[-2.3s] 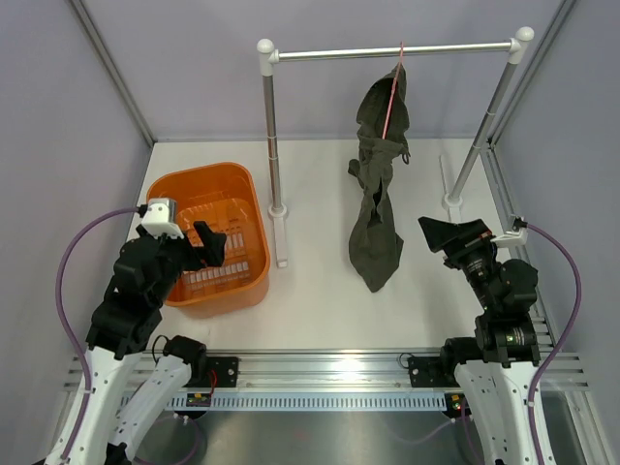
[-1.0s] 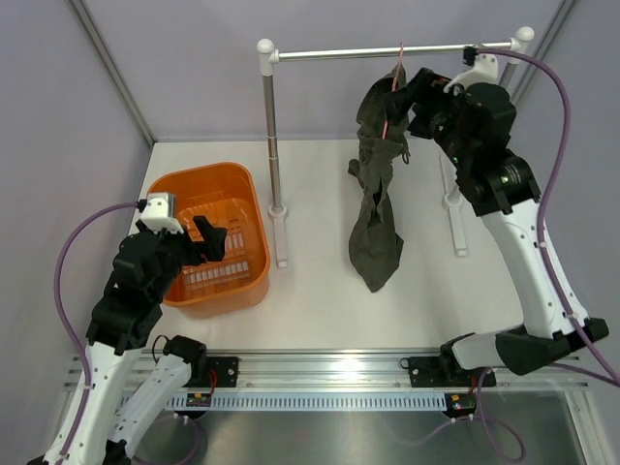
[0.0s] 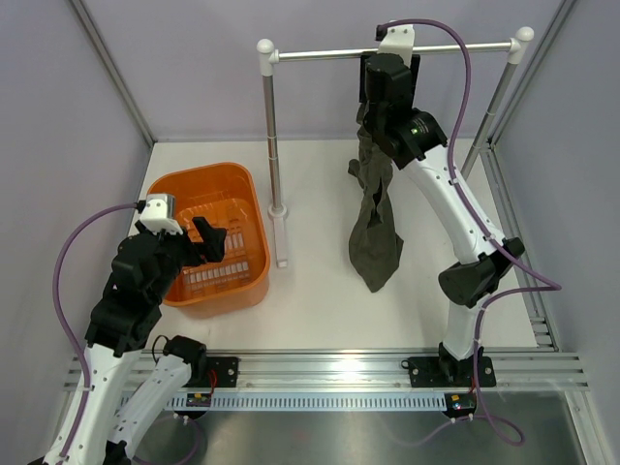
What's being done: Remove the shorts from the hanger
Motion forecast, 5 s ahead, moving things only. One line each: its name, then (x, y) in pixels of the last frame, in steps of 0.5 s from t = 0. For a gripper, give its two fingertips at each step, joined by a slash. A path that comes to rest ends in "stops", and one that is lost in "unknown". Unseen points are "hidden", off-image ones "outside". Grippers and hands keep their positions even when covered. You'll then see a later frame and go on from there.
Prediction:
olive green shorts: (378, 184) (378, 184) (379, 184) (383, 182) (391, 189) (393, 243) (386, 272) (382, 285) (381, 289) (380, 293) (380, 297)
pink wire hanger: hidden hidden hidden hidden (402, 137) (396, 195) (381, 230) (372, 245) (375, 248) (377, 247) (380, 246)
robot's left gripper: (188, 230)/(224, 229) (188, 230)/(224, 229) (188, 230)/(224, 229) (188, 230)/(224, 229) (191, 230)/(227, 230) (215, 212)/(249, 216) (311, 205)/(347, 223) (313, 203)/(348, 218) (329, 212)/(332, 213) (325, 190)/(325, 190) (325, 203)/(325, 203)
robot's right gripper: (376, 80)/(401, 81) (390, 83)/(408, 85) (398, 85)/(398, 85) (396, 85)/(396, 85) (407, 93)/(407, 93) (403, 166)/(403, 166) (368, 201)/(368, 201) (362, 214)/(362, 214) (372, 216)/(372, 216) (369, 225)/(369, 225) (376, 226)/(376, 226)

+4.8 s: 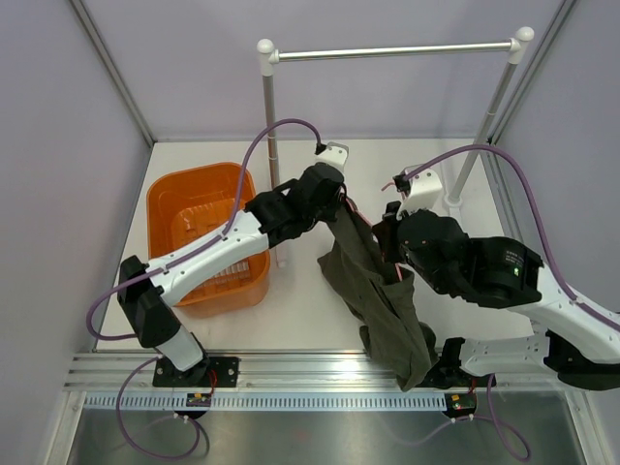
olive green shorts: (380, 296) (380, 299) (378, 323) (327, 275) (231, 186) (192, 233) (216, 252) stops
pink wire hanger: (379, 247) (382, 244) (401, 216) (408, 202) (407, 210) (406, 220) (407, 226) (407, 230) (398, 215) (396, 178) (393, 141)
robot's left gripper: (327, 200)/(327, 200) (327, 213)/(327, 213) (349, 253)/(349, 253) (319, 203)/(319, 203) (99, 103)/(99, 103) (208, 171)/(208, 171) (176, 184)/(176, 184) (202, 218)/(213, 207) (207, 201)/(230, 187) (230, 208)/(258, 214) (229, 225)/(258, 232)
robot's right gripper: (376, 227)/(376, 227) (383, 220)/(383, 220) (407, 180)/(407, 180) (413, 155)/(413, 155) (411, 164)/(411, 164) (404, 179)/(404, 179) (411, 182)/(411, 182) (406, 187)/(406, 187) (393, 174)/(393, 174) (396, 122)/(396, 122) (387, 97)/(387, 97)

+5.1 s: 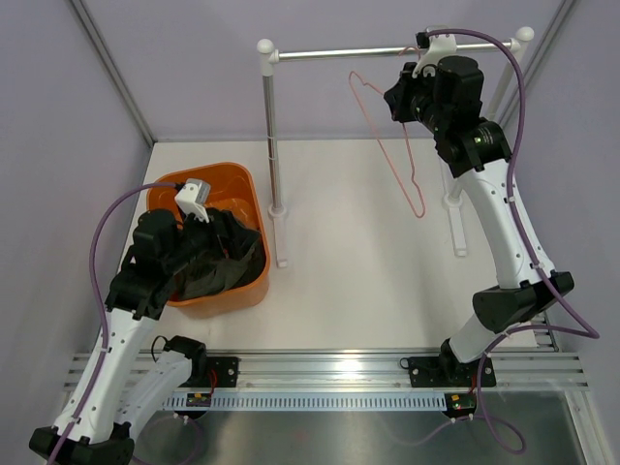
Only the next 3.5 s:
pink wire hanger: (392, 131) (390, 119) (387, 116) (388, 121) (393, 122) (391, 119) stops
robot's right gripper: (388, 95)/(388, 95) (387, 82)/(387, 82) (384, 80)/(384, 80) (381, 89)/(382, 89) (380, 90)/(398, 90) (411, 102)/(439, 104) (418, 157)/(454, 161) (432, 203)/(466, 206)

